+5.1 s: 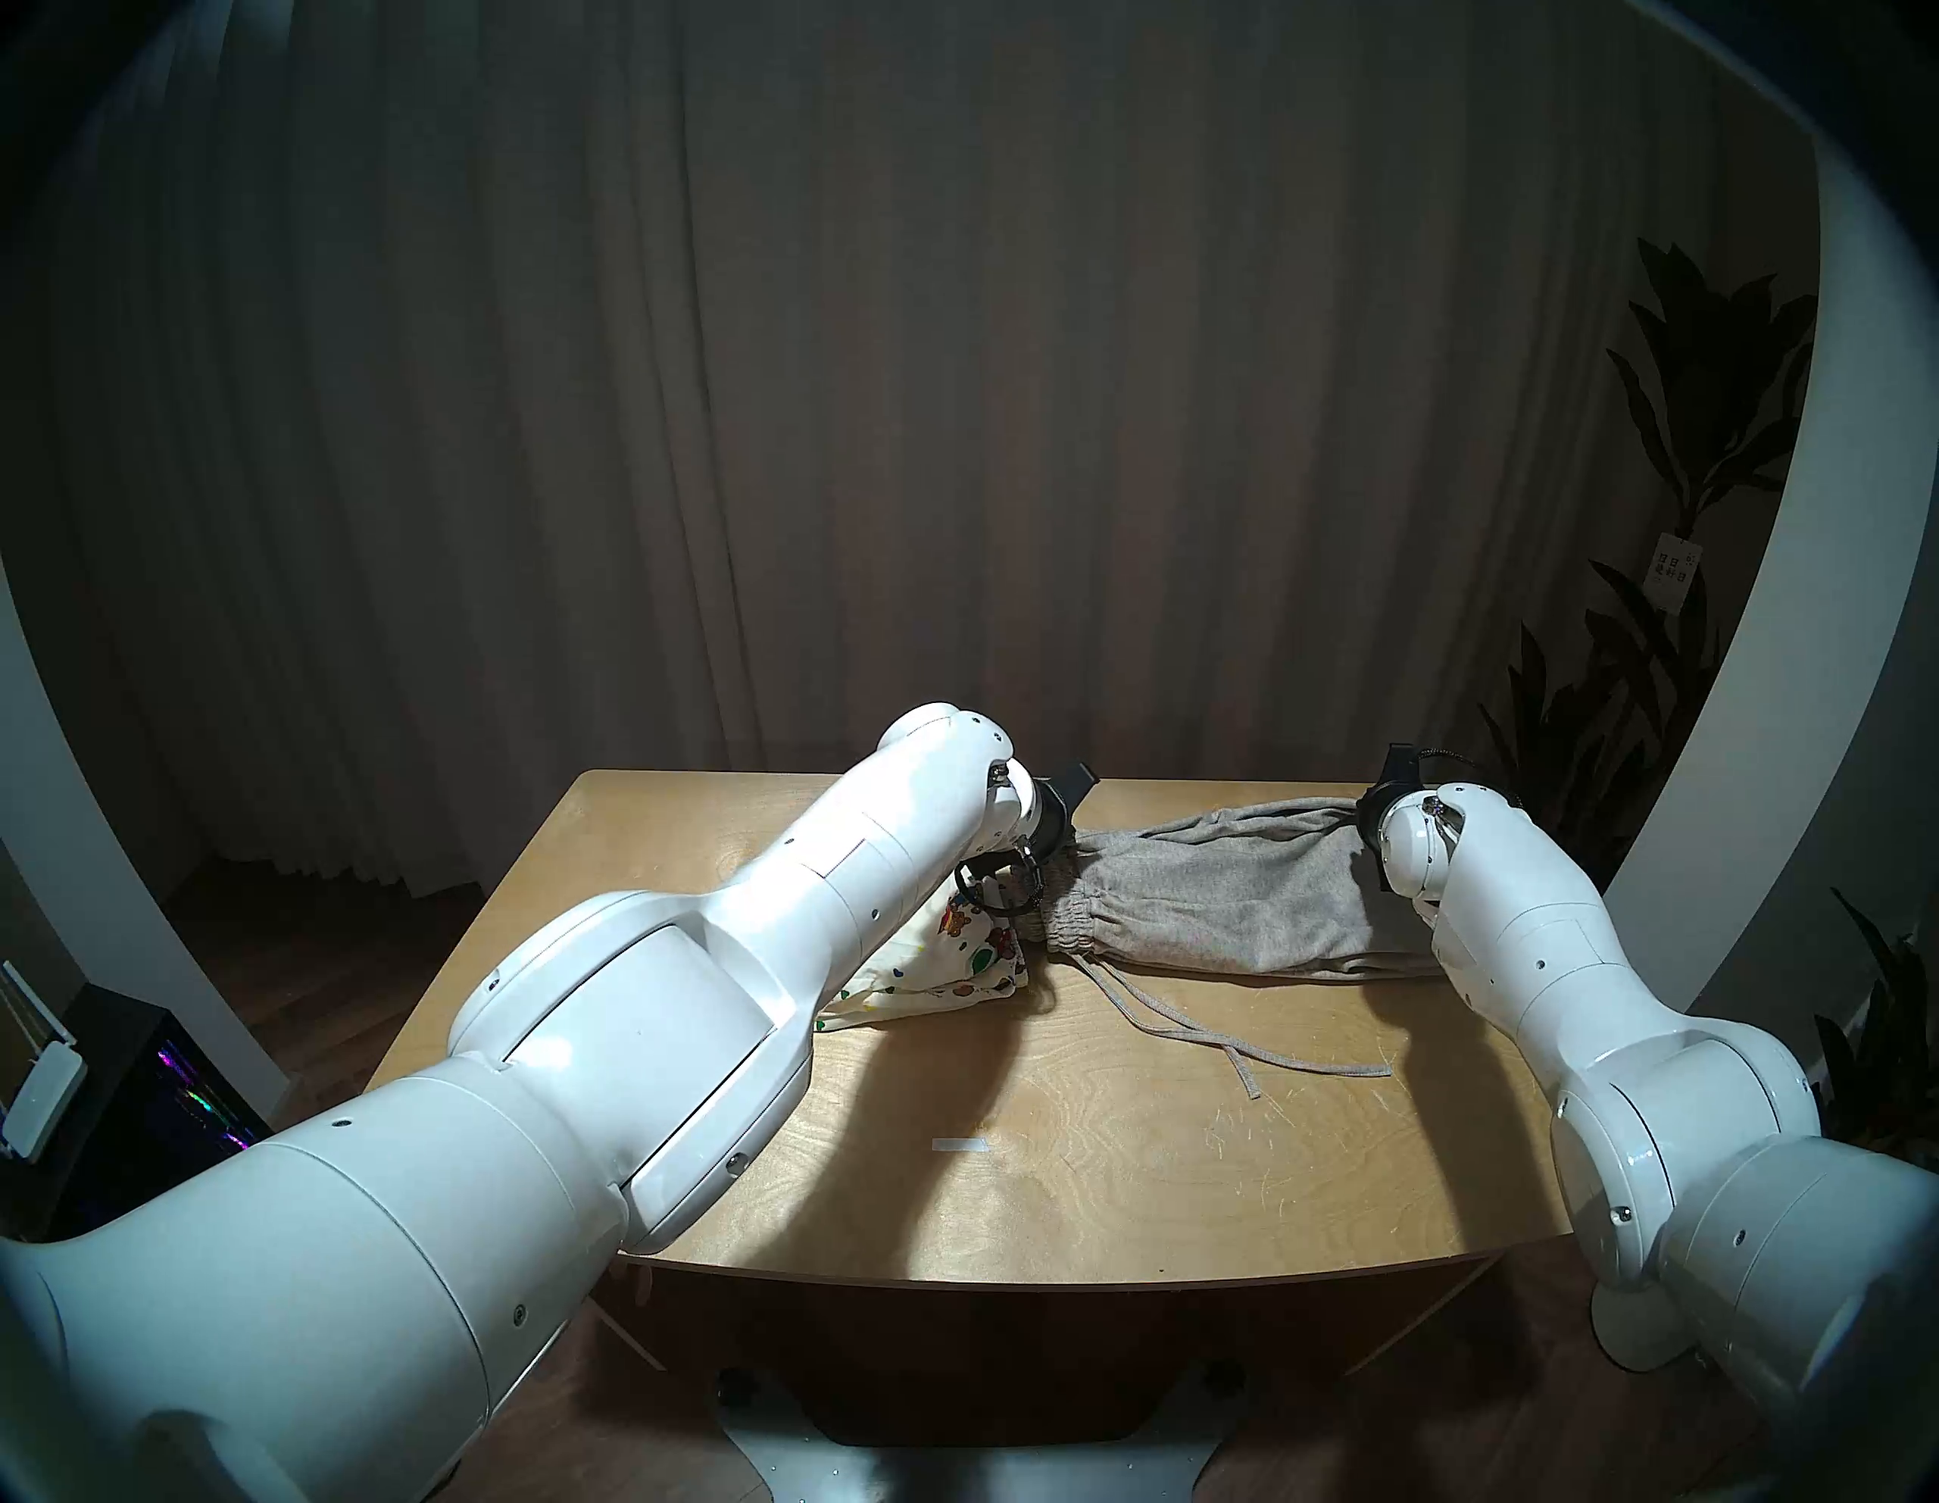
robot's left gripper: [1071, 842]/[1073, 841] [1075, 834]/[1076, 832] [1077, 828]/[1079, 827] [1094, 834]/[1096, 834] [1007, 813]/[1065, 801] [1009, 709]/[1077, 696] [1047, 710]/[1117, 697] [997, 719]/[1067, 707] [888, 689]/[956, 669] [798, 715]/[862, 687] [745, 705]/[805, 669]
robot's right gripper: [1368, 801]/[1368, 799] [1363, 815]/[1364, 804] [1351, 818]/[1360, 757] [1344, 792]/[1358, 728] [1347, 793]/[1362, 729] [1344, 800]/[1360, 736] [1330, 779]/[1350, 716] [1322, 735]/[1347, 673] [1317, 739]/[1344, 676] [1308, 765]/[1337, 703] [1312, 789]/[1341, 728]

